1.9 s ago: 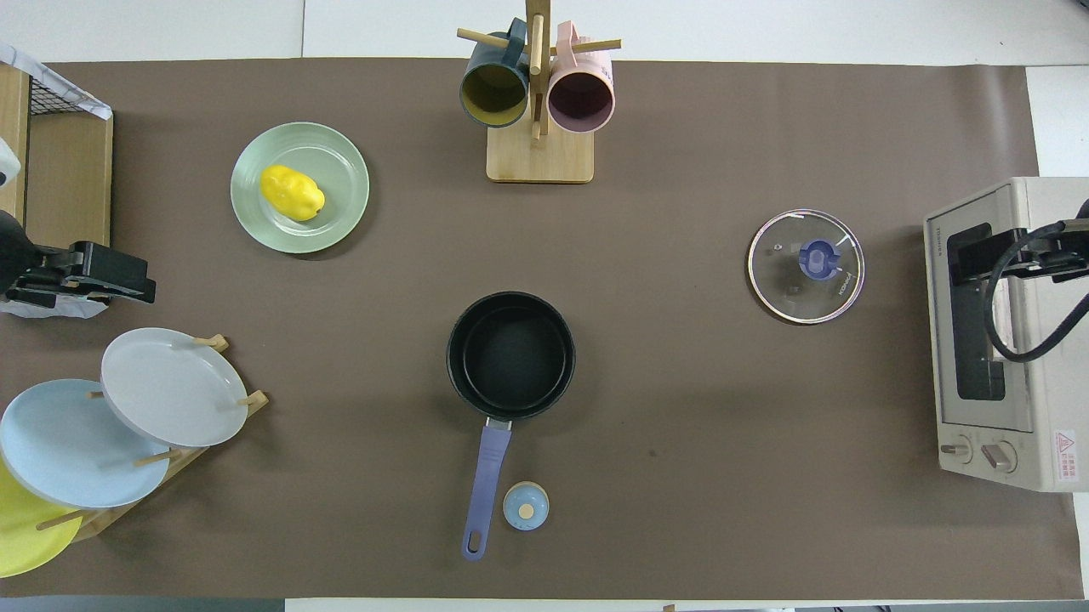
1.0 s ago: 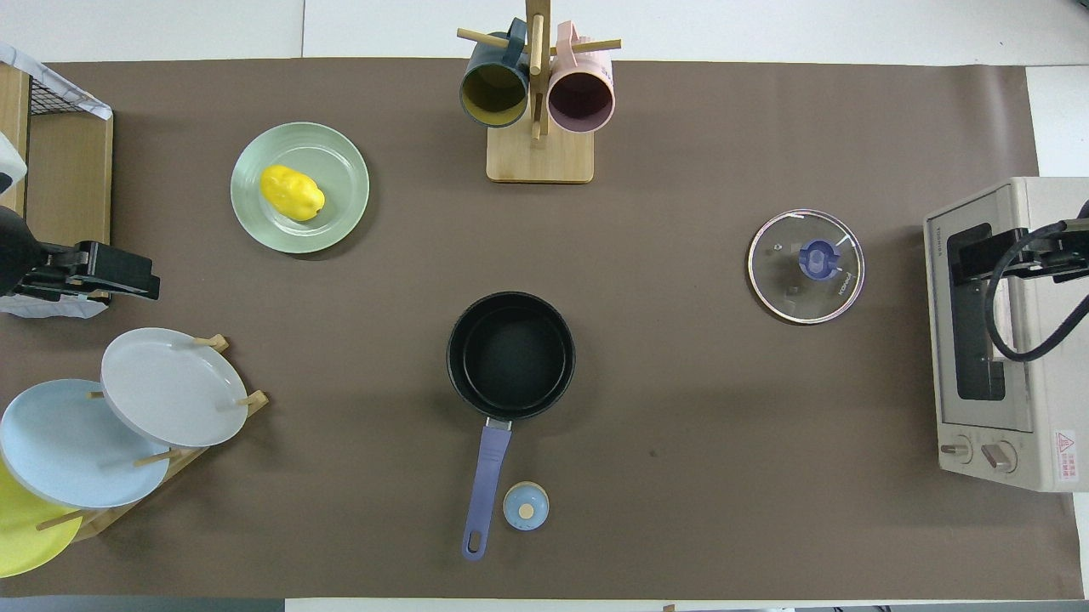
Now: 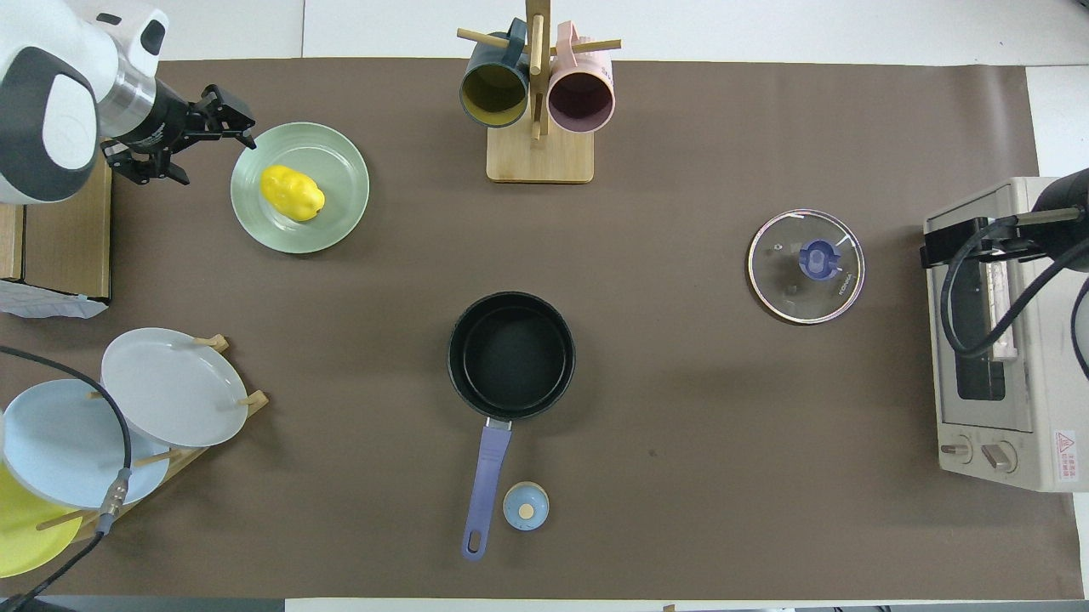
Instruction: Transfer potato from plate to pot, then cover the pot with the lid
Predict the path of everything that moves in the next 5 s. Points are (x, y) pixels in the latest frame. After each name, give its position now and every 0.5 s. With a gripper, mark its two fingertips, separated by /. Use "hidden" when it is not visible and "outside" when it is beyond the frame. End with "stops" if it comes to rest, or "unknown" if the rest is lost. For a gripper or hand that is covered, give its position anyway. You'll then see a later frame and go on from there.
yellow potato: (293, 192) (293, 192) (293, 192) (293, 192) (301, 190) (306, 189) (298, 177) (474, 295) (498, 347) (496, 368) (504, 384)
robot's left gripper: (245, 142)/(183, 175) (289, 116)/(253, 166) (289, 143)/(256, 193) (302, 154)/(272, 204) (305, 165)/(285, 198) (303, 162)/(281, 194) (332, 160)/(295, 192) (496, 265)/(452, 284) (516, 328)/(473, 340) (520, 351)/(479, 360) (528, 367)/(488, 373)
robot's right gripper: (1026, 252)/(934, 258) (946, 236)/(868, 243) (888, 228)/(822, 244) (858, 240)/(797, 261) (845, 241)/(788, 260) (846, 244)/(790, 262) (844, 249)/(789, 267) (839, 251)/(791, 267) (835, 252)/(793, 266) (834, 254)/(795, 266) (839, 246)/(799, 259)

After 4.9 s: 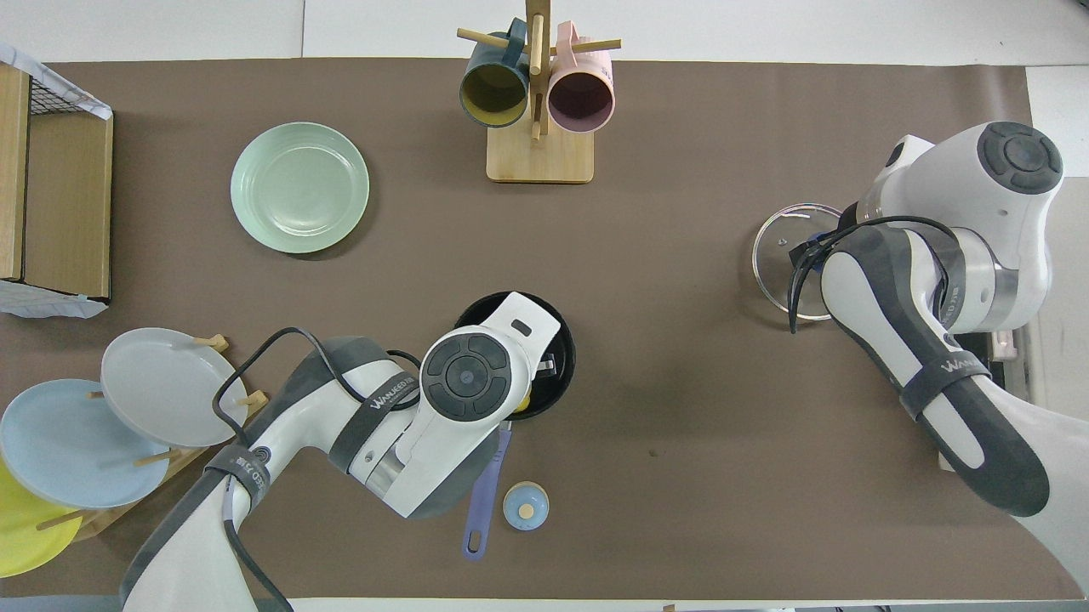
glass lid with blue knob: (812, 262) (794, 257) (784, 257) (767, 258) (704, 275) (558, 339) (518, 347) (512, 349) (514, 352) (514, 352) hidden
robot's left gripper: (526, 366)/(486, 373) (534, 367)/(494, 373) (544, 367)/(482, 374) (456, 301)/(380, 310) (200, 233)/(111, 239) (174, 256)/(83, 259) (168, 275)/(73, 276) (172, 270)/(77, 270) (173, 265)/(78, 266) (169, 263)/(73, 267) (161, 262)/(66, 267)
robot's right gripper: (837, 249)/(798, 262) (826, 241)/(783, 255) (820, 240)/(776, 254) (795, 242)/(750, 256) (673, 284)/(621, 289) (577, 333)/(525, 333) (538, 346)/(487, 347) (531, 339)/(482, 340) (532, 345)/(484, 345) (534, 348)/(486, 349) (526, 359)/(478, 361)

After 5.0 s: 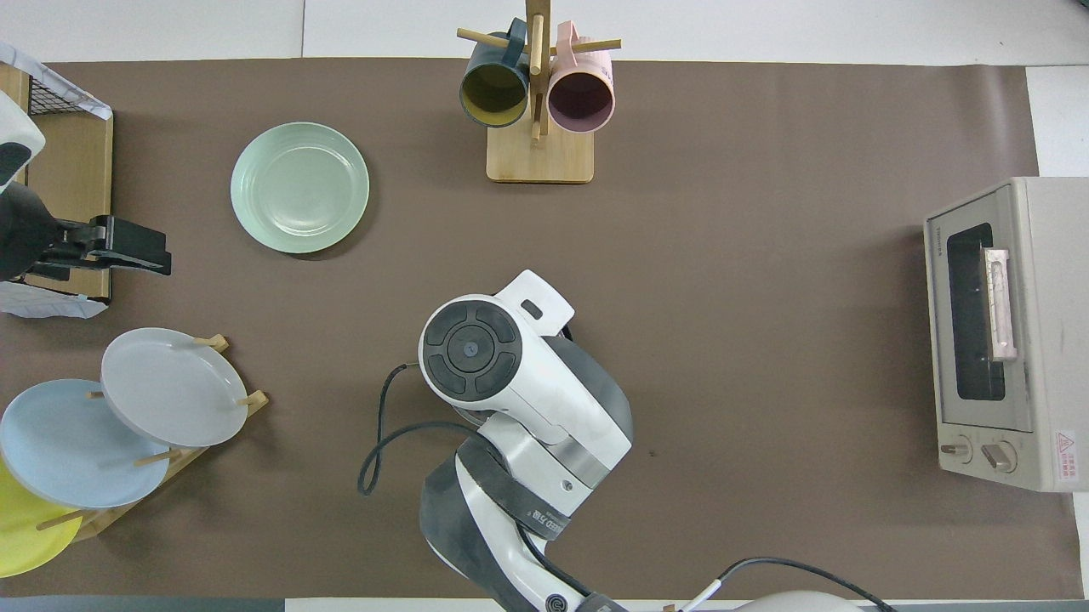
robot's right gripper: (525, 359)/(478, 362) (524, 358)/(477, 361) (524, 356)/(477, 359) (528, 353)/(481, 356) (529, 352)/(482, 355) (530, 352)/(483, 355) (536, 349)/(483, 354) (545, 338)/(477, 346) (611, 278)/(537, 293) (796, 256)/(709, 270) (989, 266)/(898, 291)

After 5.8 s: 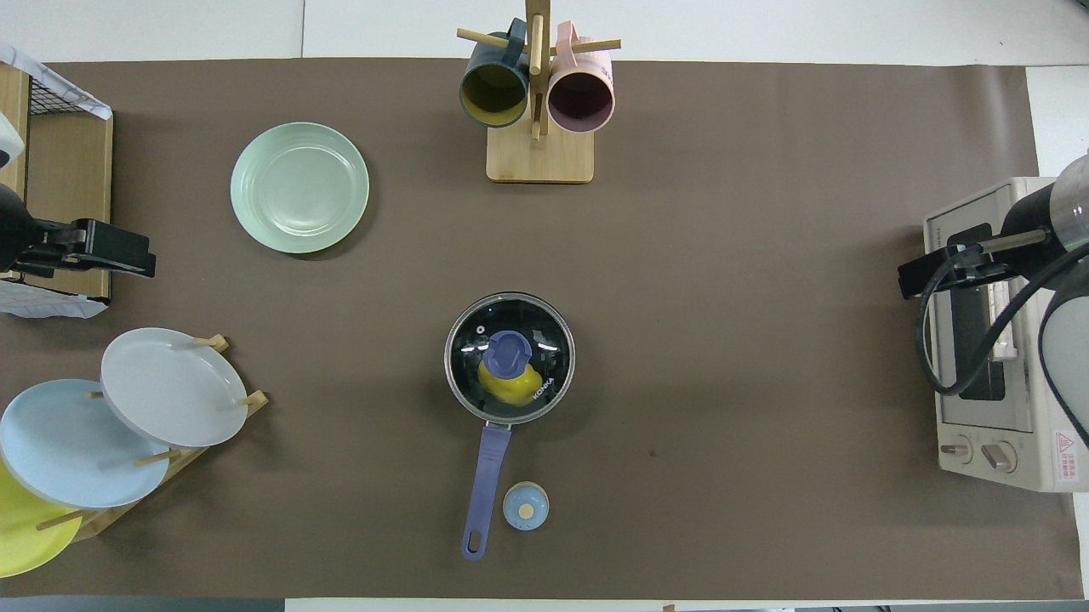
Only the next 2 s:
robot's right gripper: (1000, 269)/(907, 287) (1021, 268)/(926, 282) (1024, 272)/(930, 286) (1034, 271)/(939, 284) (1034, 271)/(940, 284)

